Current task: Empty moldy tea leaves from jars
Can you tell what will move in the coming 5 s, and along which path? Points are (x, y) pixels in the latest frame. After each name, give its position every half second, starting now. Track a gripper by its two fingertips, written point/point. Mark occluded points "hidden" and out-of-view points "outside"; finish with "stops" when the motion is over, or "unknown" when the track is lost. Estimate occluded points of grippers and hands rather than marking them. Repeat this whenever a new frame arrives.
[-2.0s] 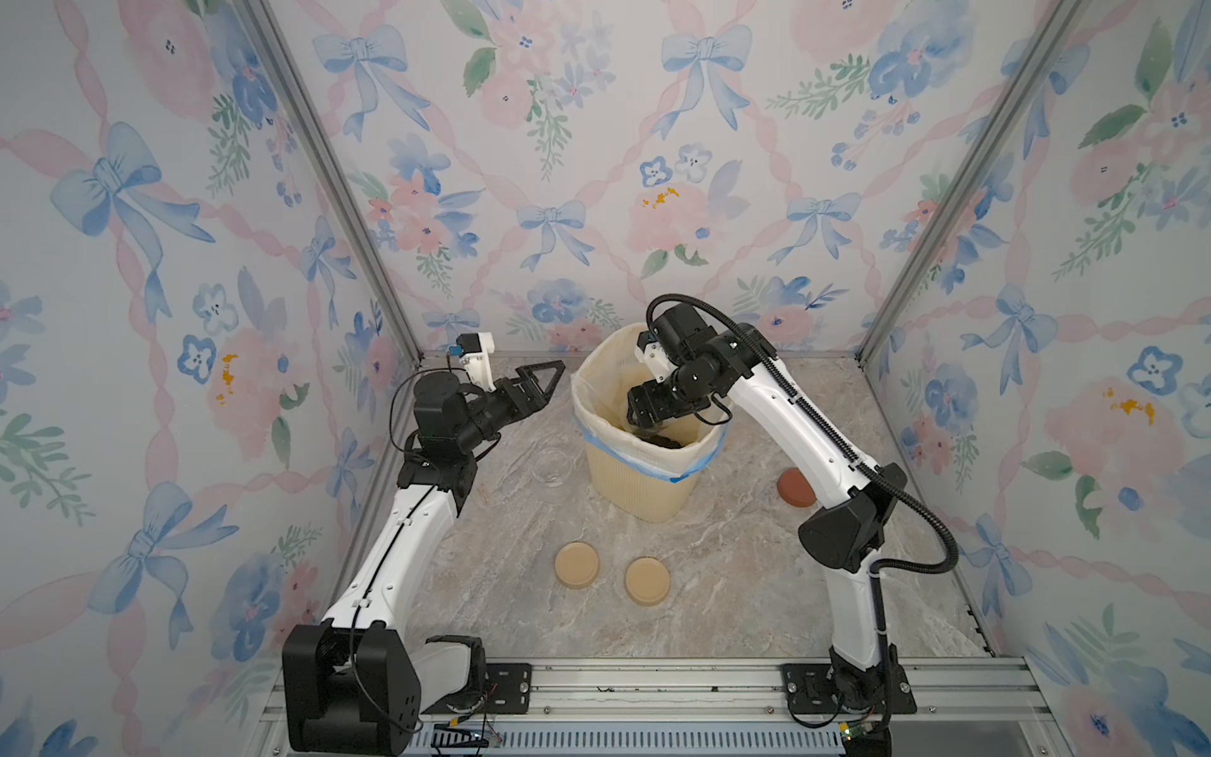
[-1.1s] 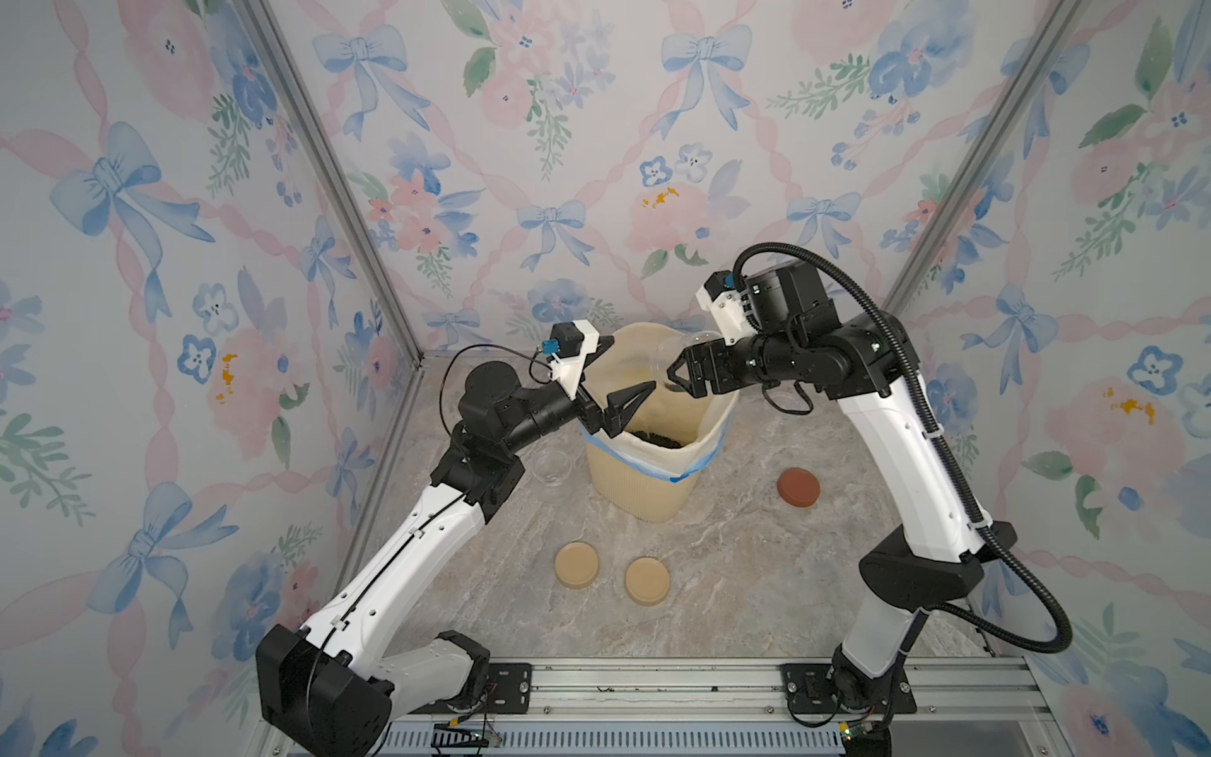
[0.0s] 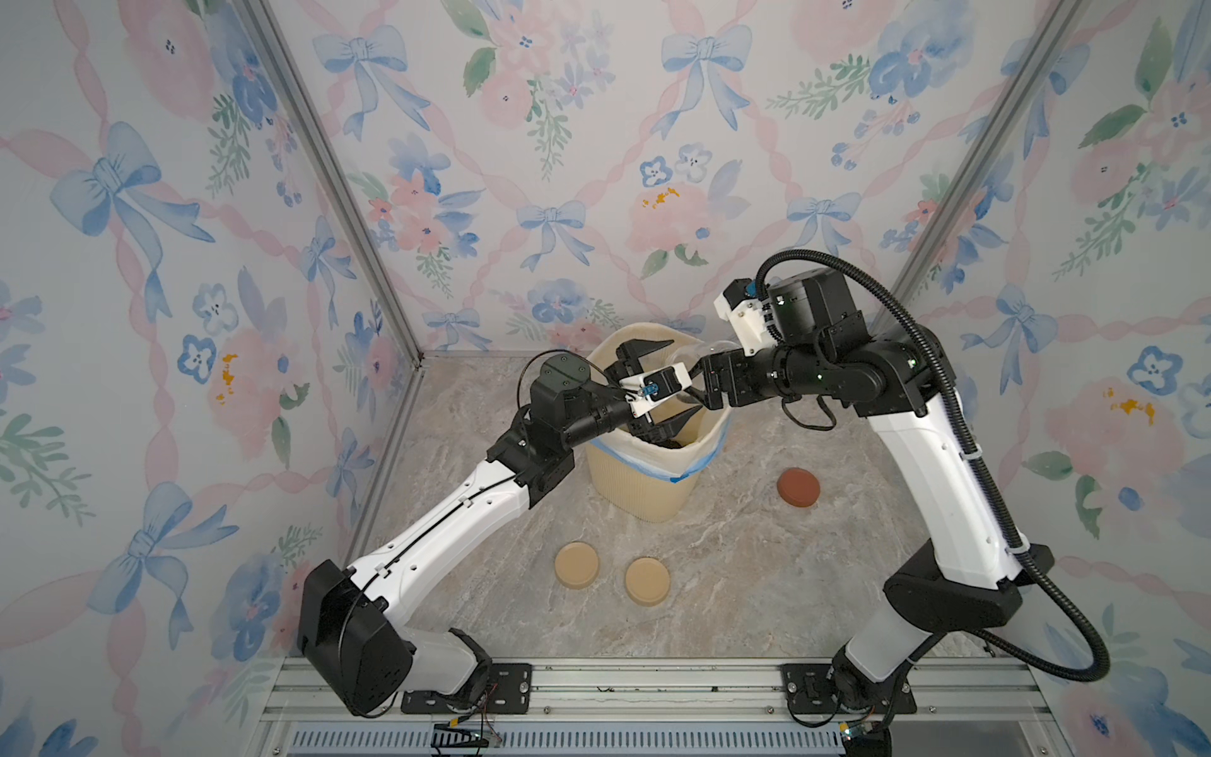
robot's left gripper: (672, 344)/(698, 404) (684, 348)/(706, 409) (688, 348)/(710, 408) (692, 360)/(709, 409) (692, 351)/(714, 411) (692, 353)/(715, 412) (692, 357)/(715, 416) (696, 369)/(714, 416) (693, 363)/(716, 421) (692, 356)/(716, 416) (703, 352)/(729, 411)

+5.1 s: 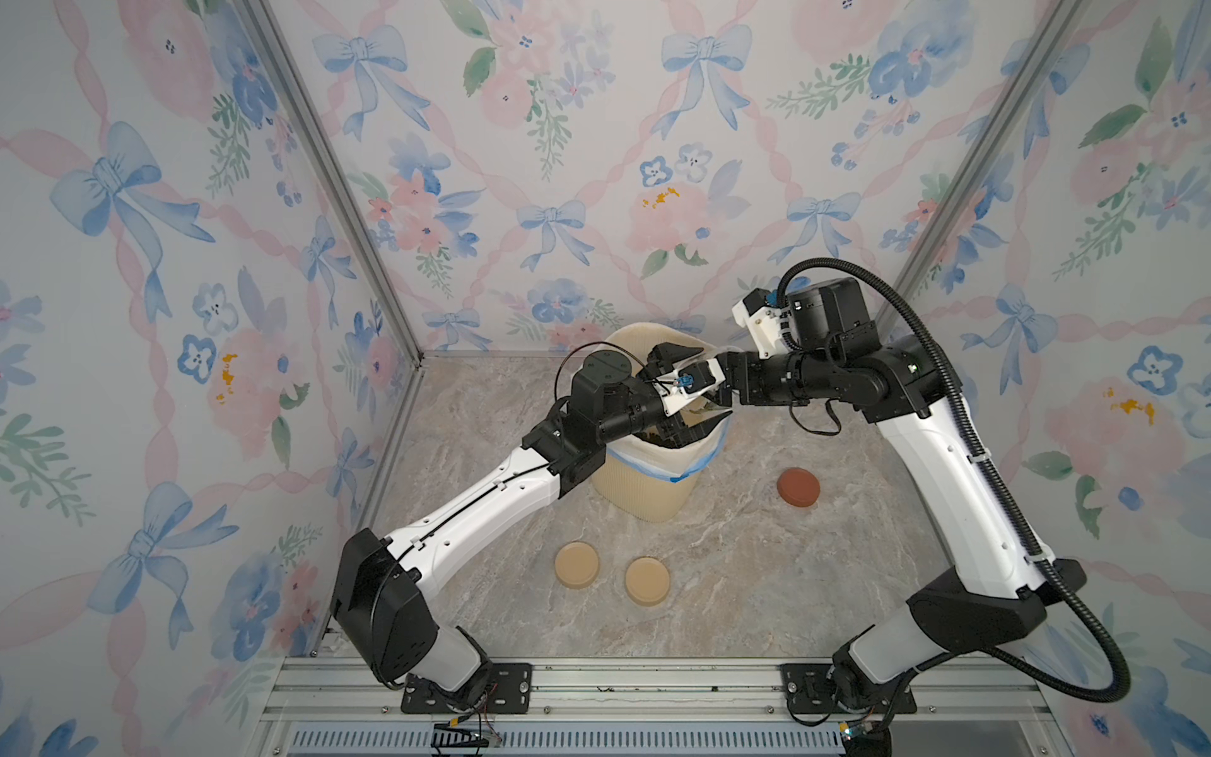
clear glass jar: (711, 371) (711, 371) (711, 371) (707, 364) (696, 354) (668, 340) (651, 343) (660, 347) stops
robot's left gripper: (702, 352)/(728, 411) (704, 355)/(728, 407) (705, 357)/(727, 406) (700, 351)/(724, 399) (684, 344)/(712, 387) (654, 340)/(686, 363) (649, 353)/(671, 346) (658, 354)/(683, 365) (665, 352)/(691, 379) (662, 351)/(690, 378) (636, 348)/(669, 376)
robot's right gripper: (691, 384)/(731, 385) (690, 385)/(729, 385) (690, 384)/(731, 385) (688, 386)/(732, 386) (687, 381)/(727, 379) (695, 375)/(732, 373) (690, 372)/(727, 372) (689, 361)/(726, 361) (668, 349)/(709, 344) (647, 353)/(685, 346) (644, 351)/(685, 338)

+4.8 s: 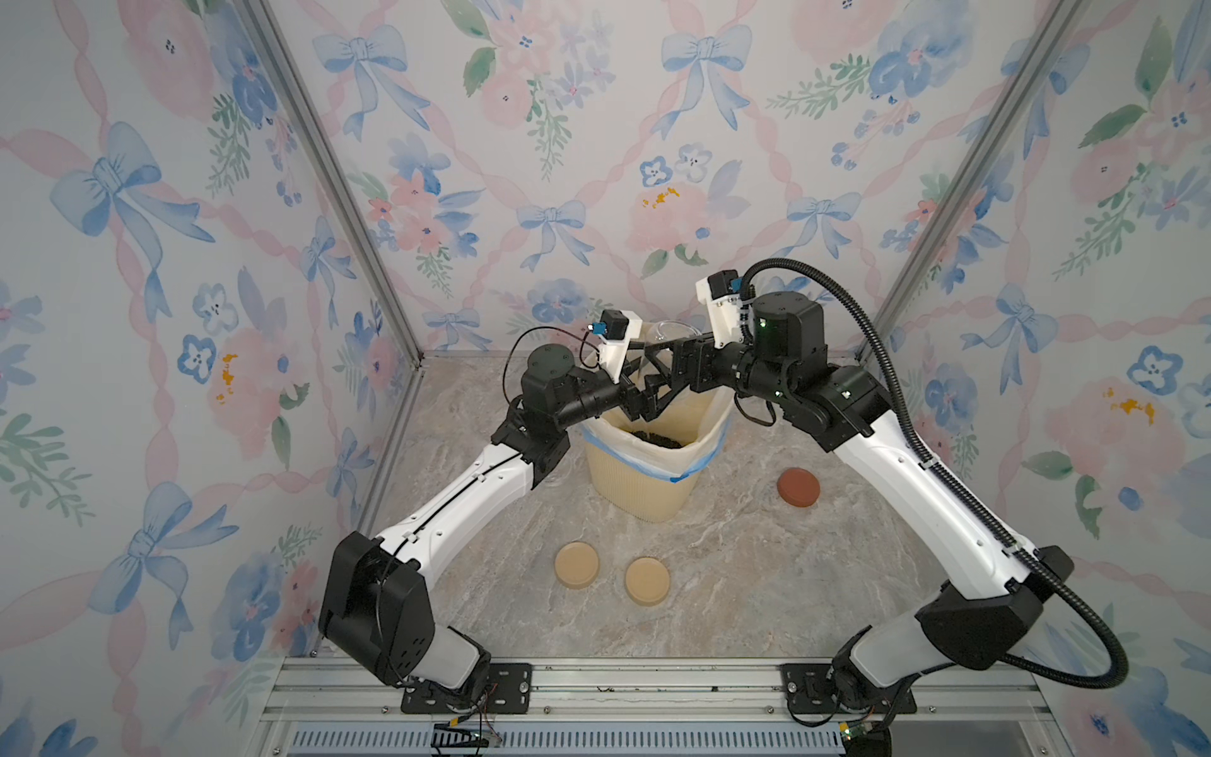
clear glass jar: (666, 350) (656, 362) (640, 376) (650, 364) (679, 360) (698, 360) (697, 360) (694, 359) (692, 356) (690, 354) (665, 339)
robot's left gripper: (661, 349)/(689, 377) (540, 338)/(582, 348) (527, 355)/(567, 356) (537, 353)/(576, 357) (596, 345)/(634, 379) (659, 348)/(689, 400) (673, 343)/(704, 394) (687, 338)/(716, 390) (692, 339)/(718, 389) (694, 341)/(717, 385) (674, 328)/(701, 366)
robot's right gripper: (647, 351)/(686, 342) (645, 355)/(691, 331) (612, 387)/(652, 347) (642, 343)/(688, 325) (675, 333)/(711, 341) (712, 330)/(731, 359) (723, 322)/(731, 358) (717, 331)/(722, 368) stops

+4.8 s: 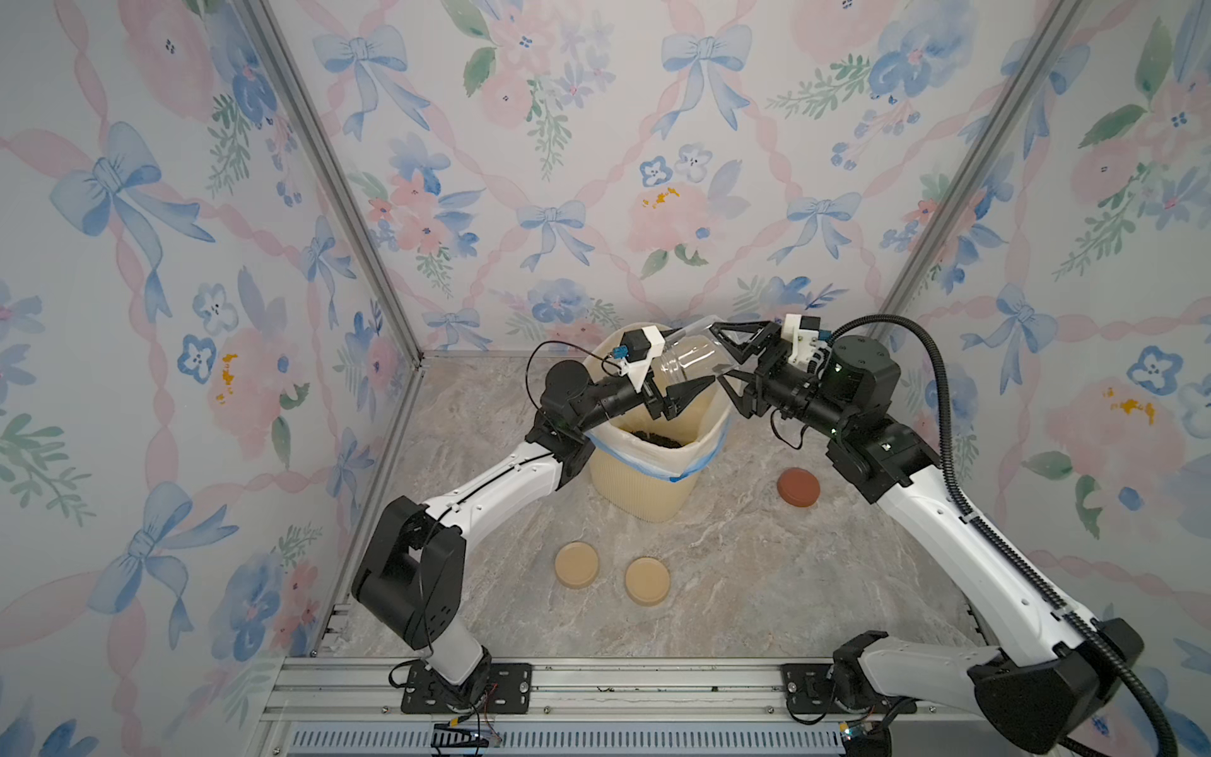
clear glass jar: (689, 352) (630, 320) (548, 323) (501, 342) (492, 369) (490, 397) (502, 418) stops
robot's left gripper: (685, 335)/(710, 376) (625, 309)/(657, 341) (528, 315)/(568, 336) (471, 340)/(513, 350) (467, 383)/(508, 387) (466, 413)/(505, 409) (486, 438)/(523, 438) (483, 435)/(520, 439) (493, 439)/(529, 445) (494, 442)/(529, 447) (492, 434)/(535, 439)
robot's right gripper: (714, 326)/(716, 369) (713, 327)/(716, 369) (710, 326)/(720, 363) (697, 346)/(726, 369) (726, 360)/(770, 362) (744, 373)/(790, 371) (719, 436)/(764, 425) (688, 483)/(732, 464) stops

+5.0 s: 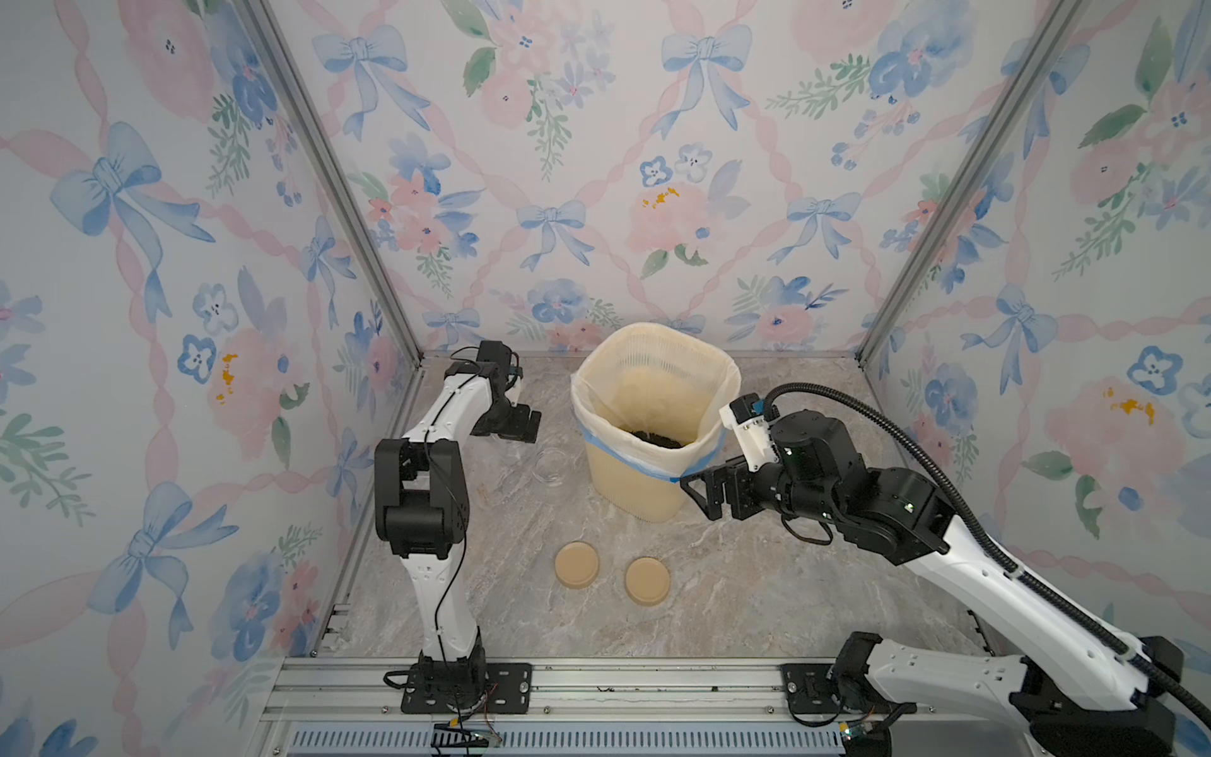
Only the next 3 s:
robot's left gripper: (492, 434)/(535, 439) (490, 398)/(535, 401) (459, 420)/(512, 417) (452, 470)/(501, 461) (449, 472)/(497, 461) (475, 461)/(523, 460) (468, 460)/(517, 456)
robot's right gripper: (681, 483)/(726, 466) (696, 465)/(743, 451) (796, 439)/(856, 443) (818, 458)/(877, 470) (805, 474)/(859, 482) (782, 472)/(832, 475) (786, 445)/(833, 449)

